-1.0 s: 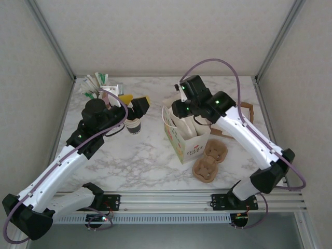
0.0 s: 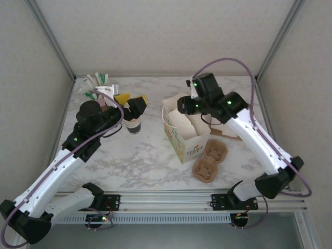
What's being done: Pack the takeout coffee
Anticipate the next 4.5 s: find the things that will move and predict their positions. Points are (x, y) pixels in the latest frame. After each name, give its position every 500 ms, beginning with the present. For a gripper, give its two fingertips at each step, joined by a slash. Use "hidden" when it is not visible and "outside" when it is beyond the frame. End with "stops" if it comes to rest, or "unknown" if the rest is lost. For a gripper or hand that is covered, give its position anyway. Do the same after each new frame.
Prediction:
robot's left gripper: (129, 94)/(144, 96) (109, 102)/(123, 102) (102, 123)/(117, 116) (96, 125)/(112, 115) (78, 122)/(95, 111) (77, 123)/(94, 114) (82, 121)/(99, 113) (86, 123)/(104, 118) (87, 120)/(105, 115) (87, 120)/(105, 116)
robot's right gripper: (181, 105)/(188, 105) (196, 110)/(216, 108) (219, 127)/(240, 131) (228, 122)/(248, 130) (243, 121)/(259, 133) (242, 127)/(257, 137) (234, 124)/(251, 131) (221, 122)/(239, 125) (218, 117)/(235, 119) (218, 120)/(235, 121)

